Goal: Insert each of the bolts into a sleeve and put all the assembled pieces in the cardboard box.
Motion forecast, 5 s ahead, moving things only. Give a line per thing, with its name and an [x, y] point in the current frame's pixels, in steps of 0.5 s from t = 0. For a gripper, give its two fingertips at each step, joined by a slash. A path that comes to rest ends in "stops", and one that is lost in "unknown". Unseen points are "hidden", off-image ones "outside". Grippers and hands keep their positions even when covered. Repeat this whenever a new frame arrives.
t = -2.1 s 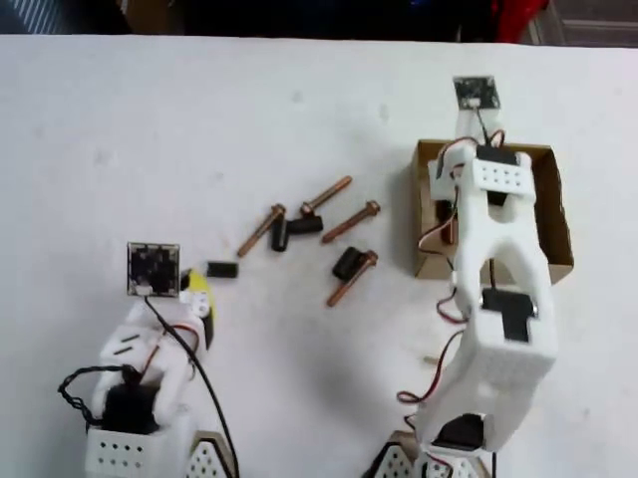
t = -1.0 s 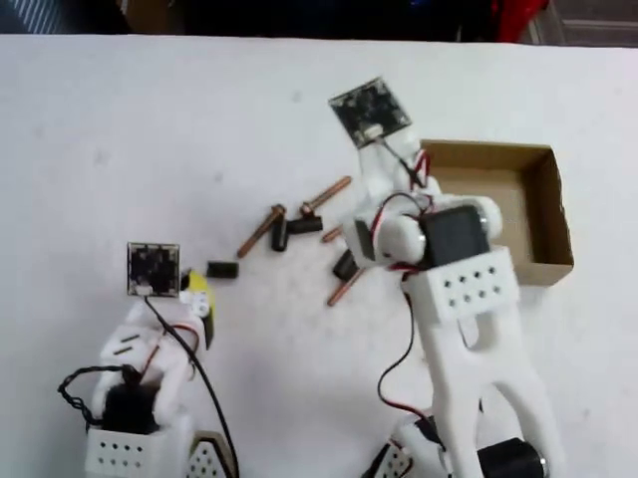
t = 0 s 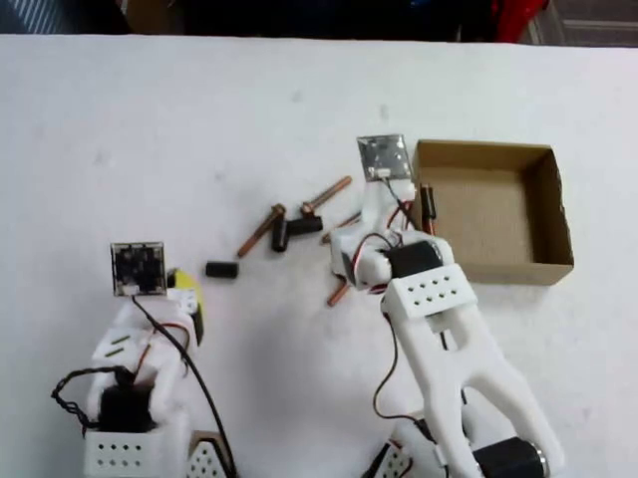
right gripper: [345, 258]/[370, 254] [338, 263]/[363, 259] [335, 264]/[360, 258] [334, 272]/[355, 258] [337, 276]/[355, 256] [339, 276]/[355, 255] [335, 272]/[351, 253] [323, 260]/[345, 247] [307, 240]/[332, 233] [283, 239]/[308, 232] [273, 239]/[298, 232]

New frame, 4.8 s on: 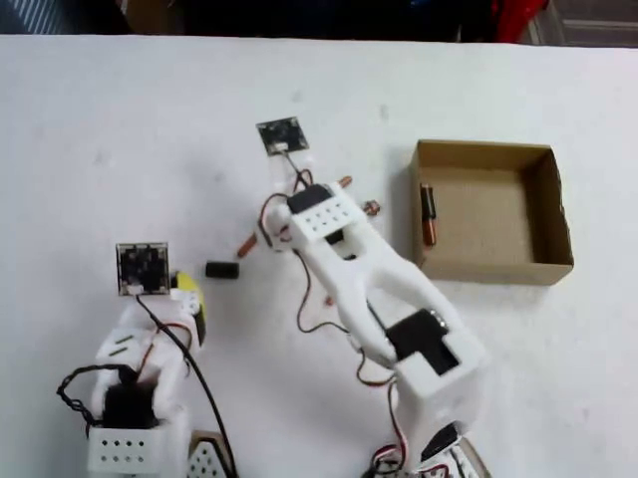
black sleeve: hidden hidden hidden hidden hidden hidden hidden hidden hidden [368, 240] [353, 265]
right gripper: [273, 239]/[298, 232] [272, 240]/[298, 233] [272, 241]/[297, 234] [273, 246]/[298, 237] [275, 252]/[300, 241] [270, 244]/[297, 232] [270, 239]/[295, 230] [271, 231]/[289, 222] [302, 215]/[322, 205] [354, 233]/[375, 223] [344, 267]/[364, 257]

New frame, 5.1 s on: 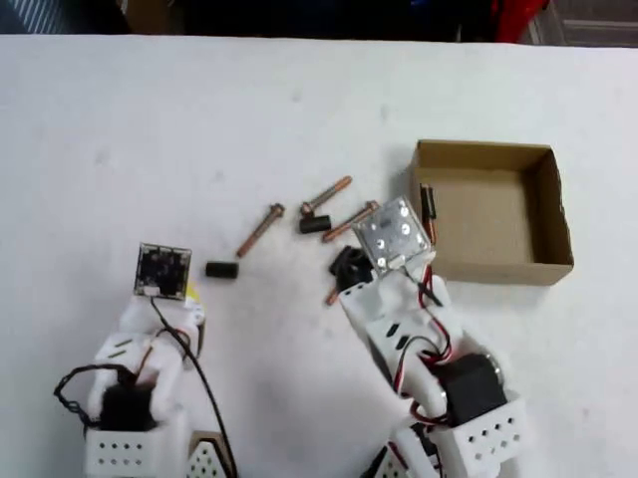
black sleeve: [350, 272] [335, 290] [334, 287] [334, 284] [336, 280] [350, 269] [356, 265] [355, 265] [353, 264] [349, 258] [340, 241]
copper bolt: [261, 230] [261, 230] [261, 230] [261, 230] [261, 230] [263, 229] [265, 227] [266, 221] [263, 201] [254, 181] [248, 163]
left gripper: [185, 280]/[180, 279] [176, 285]/[171, 284] [203, 269]/[194, 265] [230, 253]/[216, 245] [255, 238]/[236, 228] [271, 230]/[250, 215] [278, 225]/[260, 210] [279, 221]/[266, 209] [278, 199]/[265, 189] [270, 175]/[256, 167] [266, 152]/[249, 145]
right gripper: [340, 273]/[360, 263] [326, 285]/[345, 277] [325, 284]/[344, 275] [324, 283]/[343, 274] [326, 281]/[345, 271] [340, 270]/[360, 262] [346, 266]/[366, 258] [345, 266]/[365, 258] [342, 265]/[363, 259] [337, 257]/[359, 251] [327, 238]/[349, 230]

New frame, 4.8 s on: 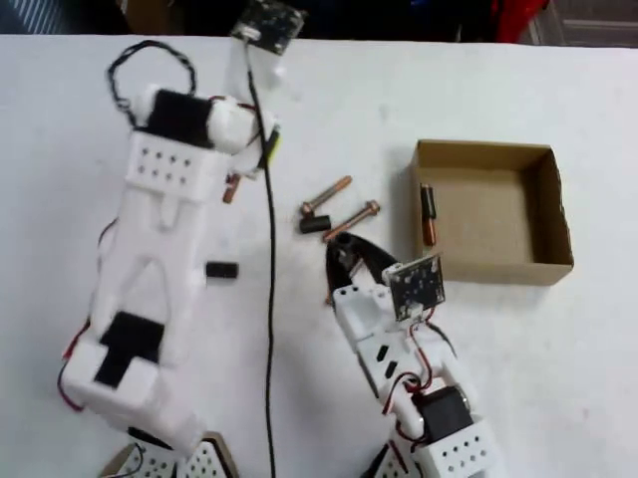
black sleeve: [345, 248] [332, 230] [315, 239] [304, 246] stops
copper bolt: [241, 169] [258, 152] [248, 154] [261, 165] [279, 186] [287, 201] [292, 211] [291, 220] [291, 217] stops
left gripper: [259, 159]/[243, 152] [276, 140]/[258, 134] [263, 147]/[243, 141] [275, 163]/[253, 153] [292, 181]/[269, 172] [300, 194]/[276, 185] [305, 205]/[281, 195] [303, 214]/[279, 204] [303, 211]/[279, 201] stops
right gripper: [332, 244]/[354, 237] [319, 229]/[341, 219] [302, 238]/[325, 227] [292, 245]/[316, 234] stops

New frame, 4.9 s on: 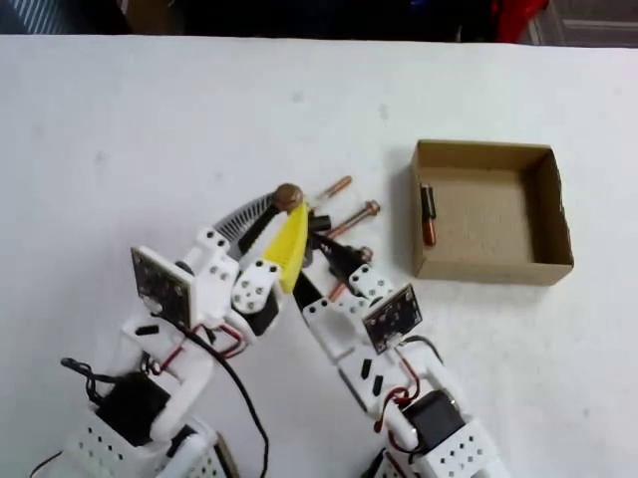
black sleeve: [303, 250] [303, 250] [303, 250] [302, 250] [302, 250] [305, 251] [307, 252] [315, 252] [347, 250] [379, 247] [409, 216]
copper bolt: [291, 211] [295, 222] [298, 232] [299, 239] [301, 246] [304, 248] [307, 251] [315, 252] [347, 250] [379, 247] [409, 221]
left gripper: [302, 204]/[278, 194] [306, 216]/[282, 206] [313, 225]/[285, 215] [322, 231]/[285, 218] [319, 231]/[278, 217] [268, 208]/[240, 198] [217, 185]/[202, 179] [177, 174]/[172, 172] [181, 214]/[175, 213] [184, 253]/[178, 253] [193, 277]/[187, 277]
right gripper: [292, 250]/[314, 237] [292, 250]/[315, 238] [292, 250]/[315, 238] [291, 250]/[314, 238] [291, 250]/[314, 238] [293, 250]/[316, 238] [295, 249]/[318, 239] [303, 248]/[327, 239] [335, 245]/[359, 236] [367, 242]/[392, 234] [399, 218]/[423, 212]

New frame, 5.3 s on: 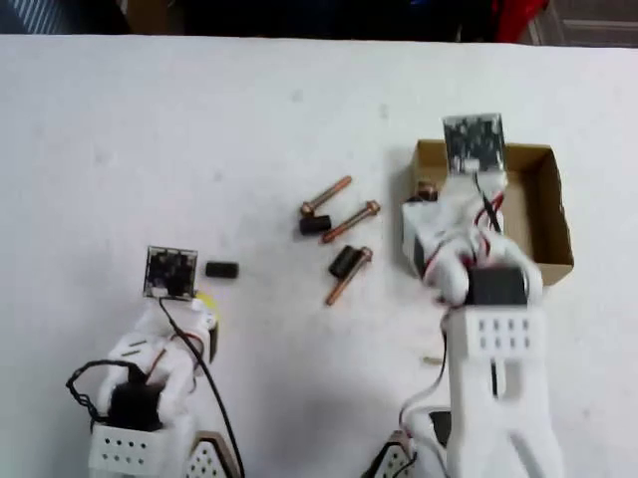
black sleeve: [428, 197] [447, 196] [448, 196] [446, 197] [450, 196] [454, 196] hidden hidden hidden [457, 195] [457, 195]
copper bolt: [428, 206] [446, 206] [447, 207] [444, 208] [449, 207] [452, 207] hidden hidden hidden [455, 206] [455, 206]
left gripper: [197, 292]/[192, 291] [202, 303]/[197, 302] [202, 306]/[197, 305] [202, 306]/[197, 305] [202, 306]/[197, 305] [202, 306]/[197, 305] [183, 304]/[178, 304] [171, 303]/[166, 304] stops
right gripper: [419, 203]/[442, 198] [437, 196]/[458, 197] [438, 195]/[460, 197] [436, 195]/[459, 197] [440, 192]/[467, 195] [445, 176]/[473, 178] [419, 171]/[448, 169] [370, 190]/[398, 182] [353, 208]/[377, 193] [355, 221]/[367, 198] [343, 237]/[344, 211]

